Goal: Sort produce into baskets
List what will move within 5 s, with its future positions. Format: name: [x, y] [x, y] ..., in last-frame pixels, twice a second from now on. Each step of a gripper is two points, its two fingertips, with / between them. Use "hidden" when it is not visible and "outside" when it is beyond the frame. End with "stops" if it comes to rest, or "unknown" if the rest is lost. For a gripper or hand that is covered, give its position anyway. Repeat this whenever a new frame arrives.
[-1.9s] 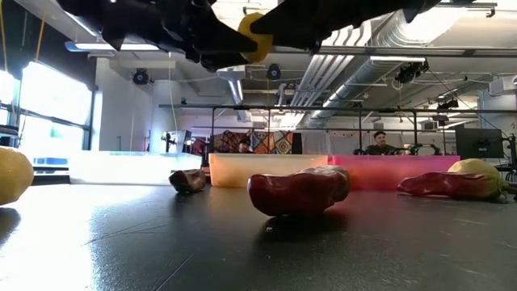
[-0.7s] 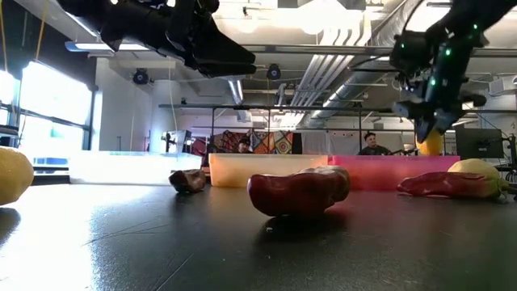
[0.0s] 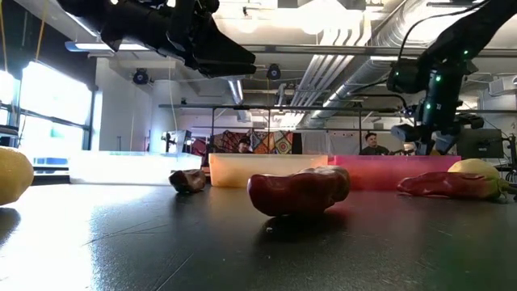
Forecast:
left gripper: [255, 57]/[256, 70] [255, 58]/[256, 70] [256, 61]/[255, 72] [256, 61]/[255, 72] [255, 63]/[254, 73] [255, 63]/[254, 73] [254, 65]/[253, 75] [253, 69]/[252, 79] [253, 69]/[252, 79] [248, 81]/[247, 89] [246, 86]/[246, 93]
right gripper: [420, 162]/[441, 158] [418, 162]/[445, 161] [402, 129]/[415, 128] [433, 122]/[439, 120] outside outside outside outside outside outside [386, 119]/[393, 114]

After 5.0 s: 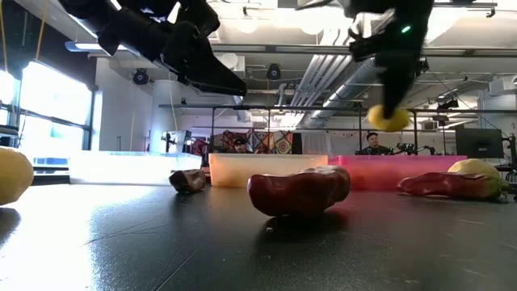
yellow lemon: [389, 118] [364, 143] [364, 164] hidden hidden hidden hidden hidden hidden hidden hidden
yellow lemon: [8, 175] [8, 175] [8, 175] [8, 175] [8, 175] [8, 175] [8, 175] [7, 175] [4, 175] [23, 159] [207, 105]
left gripper: [246, 86]/[246, 93] [246, 86]/[246, 93] [246, 86]/[246, 93] [245, 89]/[244, 95] [217, 103]/[226, 104] [149, 108]/[165, 107] [56, 114]/[86, 112] [0, 134]/[35, 132] [0, 176]/[27, 175] [0, 154]/[53, 152] [199, 94]/[212, 91]
right gripper: [386, 119]/[393, 114] [360, 145]/[368, 141] [361, 166]/[369, 162] [355, 155]/[362, 152] [343, 108]/[350, 113] [336, 80]/[341, 93] [335, 90]/[339, 102] [334, 98]/[337, 109] [334, 100]/[337, 112] [344, 110]/[345, 121] [339, 119]/[339, 132]

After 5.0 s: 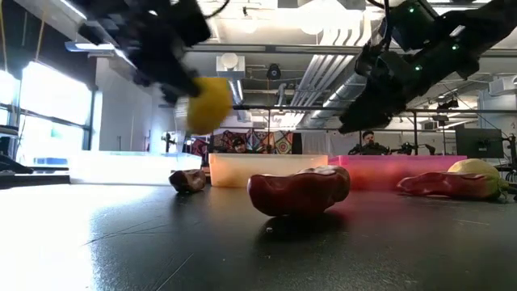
yellow lemon: [207, 105] [268, 16] [271, 10] [281, 11] [282, 17] [305, 45] [347, 109] [367, 151] [369, 161] [370, 163] [371, 166]
left gripper: [199, 94]/[212, 91] [269, 3]/[263, 26] [273, 0]/[267, 15] [279, 0]/[275, 16] [282, 3]/[276, 20] [284, 19]/[275, 32] [284, 29]/[274, 39] stops
right gripper: [339, 119]/[339, 132] [297, 60]/[300, 70] [284, 5]/[284, 25] [279, 10]/[287, 27] [279, 16]/[290, 31] [300, 46]/[311, 55] [343, 112]/[355, 114] [365, 154]/[378, 155] [370, 165]/[385, 165] [369, 157]/[379, 156] [369, 158]/[375, 157]

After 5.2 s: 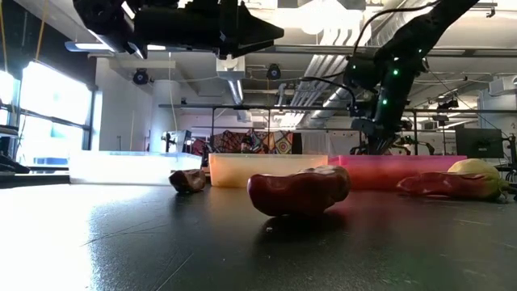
pale yellow lemon: [473, 176] [473, 176] [473, 176] [473, 176] [479, 177] [481, 176] [482, 176] [486, 176] [468, 170] [360, 141] [350, 151]
left gripper: [284, 32]/[275, 43] [284, 32]/[275, 43] [279, 46]/[275, 57] [261, 70]/[259, 78] [252, 85]/[250, 93] [244, 95]/[241, 103] stops
right gripper: [370, 163]/[376, 163] [412, 143]/[416, 141] [456, 149]/[477, 154] [452, 167]/[483, 172] [457, 164]/[480, 166] [437, 135]/[452, 135] [450, 158]/[486, 162] [460, 170]/[499, 174] [449, 173]/[485, 175] [349, 140]/[365, 136] [335, 146]/[359, 145]

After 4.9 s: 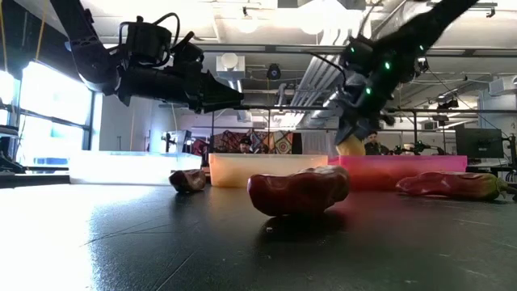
pale yellow lemon: [351, 149] [347, 159] [349, 162] hidden hidden hidden hidden hidden hidden hidden hidden
dark red pepper: [187, 181] [187, 181] [187, 181] [187, 181] [187, 181] [187, 181] [187, 181] [187, 181] [189, 181] [180, 156] [171, 130]
left gripper: [244, 95]/[241, 103] [244, 95]/[241, 103] [244, 95]/[241, 103] [244, 95]/[241, 103] [244, 95]/[241, 103] [246, 102]/[247, 108] [200, 128]/[211, 124] [180, 163]/[201, 147] [168, 187]/[191, 171] [173, 159]/[191, 147] [178, 131]/[190, 124]
right gripper: [336, 145]/[360, 143] [333, 150]/[356, 154] [342, 149]/[353, 150] [343, 156]/[350, 156] [343, 144]/[349, 143] [336, 124]/[340, 127] [337, 123]/[341, 126] [338, 123]/[342, 127] [343, 131]/[346, 134] stops

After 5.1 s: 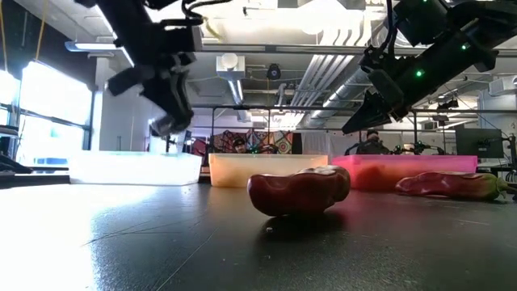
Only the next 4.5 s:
dark red pepper: [170, 125] [160, 143] [161, 164] hidden hidden hidden hidden hidden hidden hidden
long red pepper with green stem: [453, 185] [453, 185] [453, 185] [453, 185] [453, 185] [440, 180] [368, 143] [292, 65] [289, 27] [289, 21]
left gripper: [179, 125]/[190, 119] [171, 142]/[179, 139] [167, 160]/[175, 156] [173, 151]/[181, 147] [188, 125]/[194, 120] [201, 101]/[204, 94] [210, 87]/[211, 77] [234, 72]/[237, 61] [279, 48]/[284, 37] [289, 34]/[292, 24]
right gripper: [342, 130]/[345, 133] [342, 130]/[345, 133] [343, 132]/[347, 136] [363, 147]/[366, 148] [393, 171]/[397, 166] [402, 181]/[407, 174] [344, 130]/[350, 127] [281, 39]/[288, 43] [285, 0]/[291, 4] [288, 0]/[294, 0]

